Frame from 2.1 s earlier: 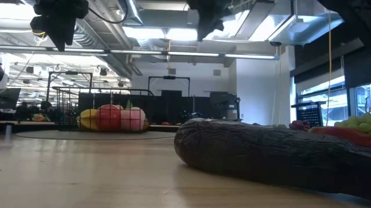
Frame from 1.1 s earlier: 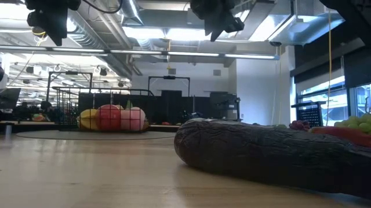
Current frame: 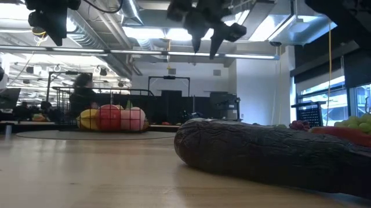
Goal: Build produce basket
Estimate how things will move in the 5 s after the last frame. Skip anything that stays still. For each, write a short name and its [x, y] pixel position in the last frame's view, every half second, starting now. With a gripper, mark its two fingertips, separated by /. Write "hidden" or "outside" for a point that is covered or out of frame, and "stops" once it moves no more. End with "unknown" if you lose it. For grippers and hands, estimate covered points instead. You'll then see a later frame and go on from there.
green avocado: [195, 129] [195, 129] [195, 129] [195, 129] [195, 129] [195, 129] [195, 129] [195, 129] [195, 129] [194, 128] [188, 127]
robot's left gripper: [63, 44]/[66, 37] [64, 42]/[60, 34] [67, 37]/[53, 27] stops
robot's right gripper: [197, 53]/[210, 58] [192, 79]/[208, 81] [182, 78]/[197, 81] [158, 72]/[173, 78] [159, 73]/[174, 79] [168, 75]/[189, 81] [173, 95]/[204, 97] [181, 113]/[213, 111] [181, 125]/[213, 122] [173, 139]/[204, 139] [177, 138]/[193, 138]

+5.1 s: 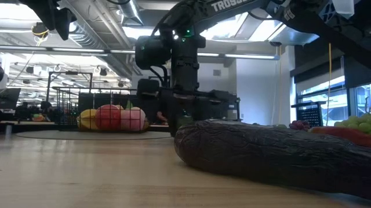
green avocado: [187, 127] [178, 119] [176, 117] [174, 102] [162, 69] [144, 40] [141, 58] [138, 77] [138, 86] [140, 88] [141, 88]
robot's left gripper: [67, 38]/[55, 29] [68, 38]/[55, 29] [67, 38]/[55, 29] [70, 37]/[57, 30] [74, 37]/[62, 30] [89, 32]/[85, 23] [91, 37]/[93, 32] [98, 44]/[101, 41] stops
robot's right gripper: [174, 135]/[191, 136] [166, 126]/[184, 129] [165, 125]/[180, 128] [168, 113]/[182, 117] [153, 70]/[164, 76] [130, 44]/[137, 50] [133, 70]/[138, 74] [130, 90]/[135, 91] [132, 90]/[139, 91] [135, 93]/[141, 94] [136, 92]/[143, 93]

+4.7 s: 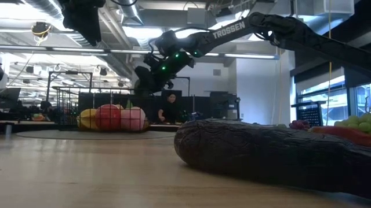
robot's left gripper: [98, 44]/[101, 41] [97, 44]/[101, 41] [98, 44]/[101, 41] [98, 44]/[101, 41] [98, 44]/[101, 41] [98, 44]/[101, 41] [98, 44]/[101, 41] [98, 44]/[101, 41] [98, 44]/[101, 41] [99, 44]/[100, 40] [109, 38]/[112, 33]
robot's right gripper: [136, 94]/[143, 94] [135, 90]/[143, 92] [135, 91]/[143, 93] [135, 90]/[143, 92] [134, 91]/[143, 93] [133, 89]/[143, 92] [142, 73]/[151, 78] [179, 59]/[190, 64] [200, 48]/[213, 54] [220, 24]/[231, 34] [303, 40]/[318, 46]

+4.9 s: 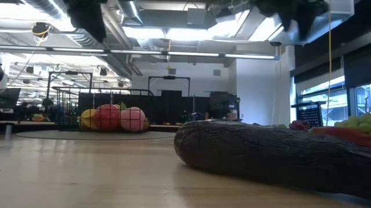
green grape bunch: [356, 126] [356, 126] [356, 126] [356, 126] [355, 127] [341, 126] [295, 108] [232, 77] [181, 58] [150, 60] [136, 78]
robot's left gripper: [104, 41]/[107, 37] [112, 37]/[116, 32] [116, 43]/[119, 39] [119, 48]/[122, 44] [119, 48]/[122, 44] [119, 48]/[122, 44] [119, 48]/[122, 44] [118, 42]/[120, 38] [113, 35]/[116, 29] [109, 34]/[113, 30] [105, 34]/[111, 30]
robot's right gripper: [287, 31]/[301, 39] [359, 81]/[370, 77] outside outside [363, 135]/outside [360, 136]/[363, 134] [294, 107]/[294, 107] [225, 66]/[225, 66] [180, 53]/[180, 53] [148, 58]/[148, 58] [136, 78]/[136, 78]

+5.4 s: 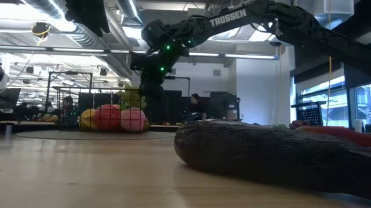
green grape bunch: [132, 96] [132, 97] [133, 97] [134, 98] [132, 105] [131, 109] stops
robot's left gripper: [104, 35]/[110, 31] [104, 35]/[110, 31] [104, 35]/[110, 31] [104, 35]/[110, 31] [104, 35]/[110, 31] [103, 33]/[109, 29] [97, 30]/[101, 25] [97, 31]/[100, 25] [87, 37]/[91, 32] stops
robot's right gripper: [138, 96]/[138, 96] [137, 97]/[138, 95] [139, 96]/[140, 92] [138, 95]/[139, 92] [139, 96]/[140, 91] [143, 77]/[145, 73] [175, 55]/[180, 55] [209, 52]/[214, 53] [210, 41]/[215, 44] [227, 9]/[233, 13] [271, 30]/[280, 31]

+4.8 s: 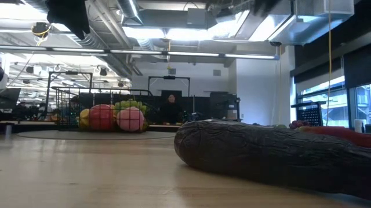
red grape bunch: [299, 127] [299, 127] [299, 127] [299, 127] [299, 127] [298, 127] [292, 125] [274, 104] [235, 72] [193, 45] [152, 20]
robot's right gripper: [252, 15]/[259, 17] [286, 53]/[298, 53] [284, 87]/[294, 86] [289, 112]/[299, 113] [291, 124]/[301, 125] [293, 129]/[296, 129] [287, 125]/[287, 125] [277, 92]/[277, 92] [241, 62]/[241, 62] [198, 27]/[198, 27] [163, 13]/[163, 13]

